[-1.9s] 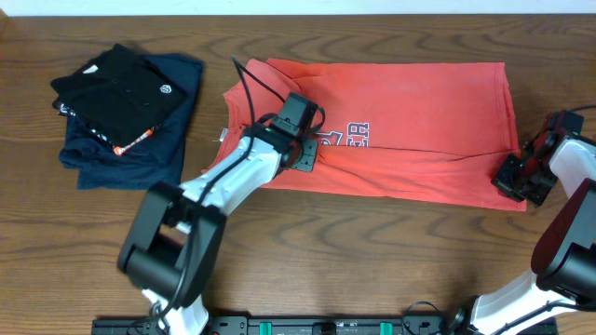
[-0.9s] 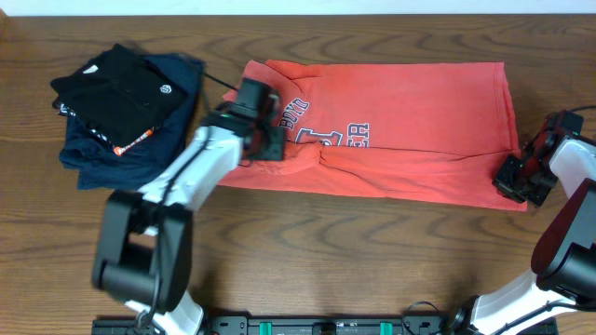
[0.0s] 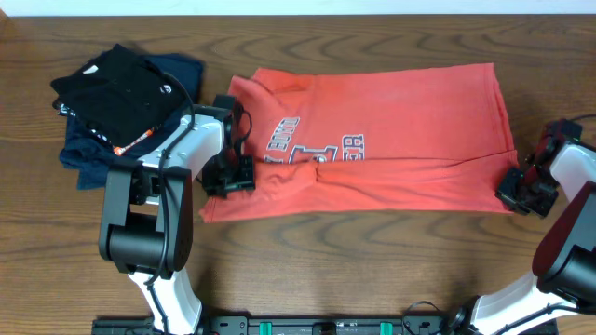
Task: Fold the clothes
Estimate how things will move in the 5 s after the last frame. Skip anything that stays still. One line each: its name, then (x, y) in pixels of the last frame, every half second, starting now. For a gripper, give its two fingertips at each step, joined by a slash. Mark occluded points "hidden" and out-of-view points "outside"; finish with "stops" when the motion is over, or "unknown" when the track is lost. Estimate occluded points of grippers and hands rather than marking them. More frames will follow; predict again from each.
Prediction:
red printed T-shirt: (368, 143) (369, 153) (369, 154) (373, 159) (380, 166) (386, 171) stops
robot's left gripper: (227, 199)/(249, 197) (225, 214)/(248, 211) (225, 214)/(248, 211) (223, 221)/(247, 218) (231, 231)/(255, 228) (222, 102)/(253, 99) (257, 77)/(283, 72) (282, 89)/(307, 87) (294, 93)/(309, 94) (304, 97)/(305, 97) (303, 88)/(305, 88)
robot's right gripper: (510, 209)/(511, 210) (510, 195)/(511, 196) (510, 182)/(510, 182) (526, 209)/(526, 209) (544, 222)/(544, 223) (533, 157)/(549, 169) (504, 153)/(520, 162) (501, 155)/(518, 165) (501, 155)/(517, 165) (510, 156)/(522, 162) (520, 103)/(543, 113)

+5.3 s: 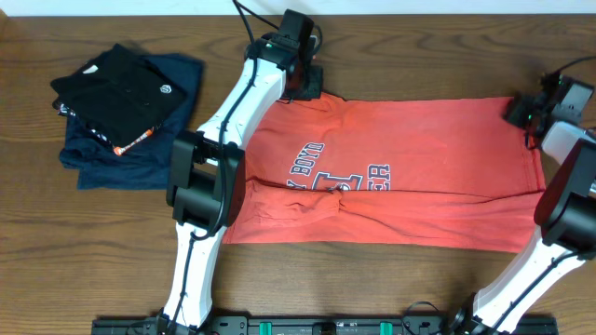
red printed T-shirt: (386, 171) (386, 171) (386, 173) (387, 177) (385, 193) (385, 200) (385, 204) stops
robot's left gripper: (309, 90)/(311, 90) (312, 91)/(313, 91) (307, 97)/(307, 97) (295, 102)/(296, 102) (280, 141)/(281, 141) (289, 165)/(290, 165) (298, 179)/(299, 180) (298, 200)/(299, 201) (303, 204)/(304, 205) (301, 204)/(302, 204) (309, 194)/(311, 194)
robot's right gripper: (510, 103)/(531, 112) (515, 98)/(522, 101) (525, 111)/(525, 111) (555, 116)/(555, 116) (553, 164)/(553, 164) (564, 170)/(564, 170) (565, 182)/(565, 182) (566, 194)/(566, 194) (554, 202)/(567, 207) (546, 199)/(549, 201) (514, 216)/(518, 218)

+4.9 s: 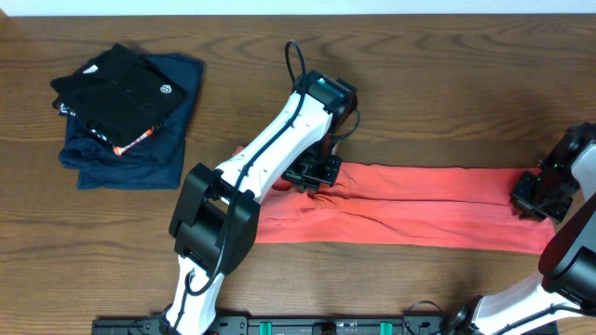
robot's left gripper: (308, 195)/(309, 195) (304, 189)/(313, 192) (304, 183)/(317, 188) (296, 193)/(310, 197) (306, 200)/(307, 200) (324, 177)/(325, 178) (352, 190)/(353, 191) (362, 193)/(363, 193) (375, 200)/(378, 204) (317, 135)/(341, 152) (265, 150)/(289, 159)

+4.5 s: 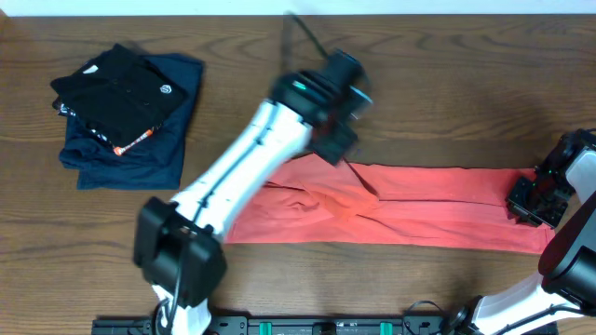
robot's left gripper: (317, 135)/(341, 152) (265, 150)/(289, 159) (276, 169)/(298, 179) (281, 181)/(284, 183) (273, 166)/(281, 169) (286, 156)/(306, 164) (288, 165)/(305, 172) (287, 186)/(288, 187) (273, 190)/(274, 191) (252, 211)/(256, 212) (254, 167)/(263, 169)
robot's right gripper: (512, 217)/(517, 221) (511, 217)/(518, 221) (511, 217)/(518, 221) (511, 217)/(518, 222) (511, 217)/(518, 222) (511, 217)/(518, 222) (511, 217)/(518, 222) (511, 217)/(518, 222) (510, 217)/(518, 221) (510, 217)/(518, 221) (492, 204)/(501, 211)

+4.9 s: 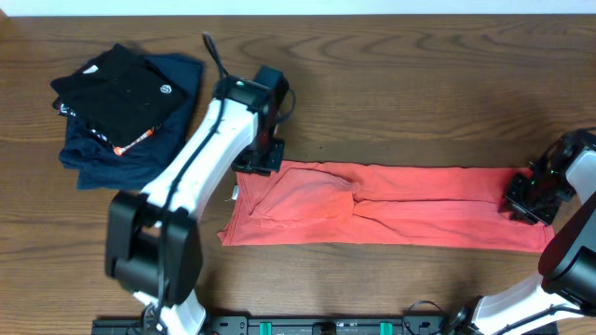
red printed T-shirt: (386, 206) (386, 206) (386, 206) (386, 206) (386, 206) (396, 206) (403, 206) stops
robot's left gripper: (253, 171)/(263, 172) (257, 189)/(266, 191) (263, 200)/(272, 202) (262, 207)/(271, 208) (262, 207)/(271, 208) (263, 207)/(272, 208) (263, 207)/(272, 208) (275, 156)/(284, 157) (315, 175)/(324, 177) (306, 204)/(315, 207) (264, 178)/(281, 180)
robot's right gripper: (499, 210)/(508, 216) (485, 169)/(497, 176) (385, 177)/(400, 175) (342, 187)/(354, 180) (346, 196)/(355, 190) (367, 191)/(367, 191) (392, 195)/(399, 194) (393, 158)/(400, 156) (360, 189)/(366, 187) (374, 198)/(380, 196) (407, 166)/(428, 166)

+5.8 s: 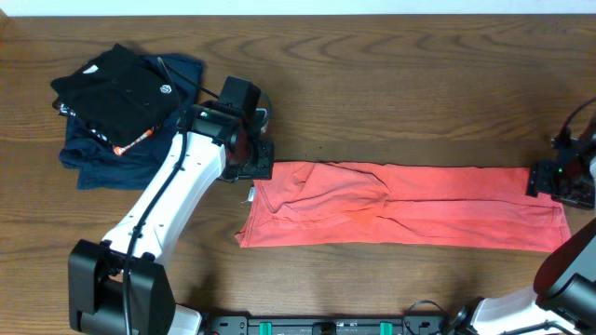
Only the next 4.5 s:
red printed T-shirt: (403, 206) (403, 206) (403, 206) (403, 204) (409, 200) (384, 201) (369, 201) stops
robot's left gripper: (250, 169)/(271, 170) (250, 170)/(271, 171) (250, 170)/(271, 171) (250, 170)/(271, 171) (250, 170)/(271, 171) (251, 170)/(271, 170) (250, 169)/(271, 170) (250, 170)/(271, 170) (250, 171)/(271, 172) (241, 187)/(274, 188)
robot's right gripper: (530, 193)/(565, 202) (550, 211)/(586, 220) (544, 217)/(572, 226) (546, 211)/(548, 212) (560, 191)/(560, 191) (493, 169)/(493, 169) (430, 173)/(431, 173) (417, 196)/(420, 195) (397, 201)/(414, 196) (421, 177)/(441, 173)

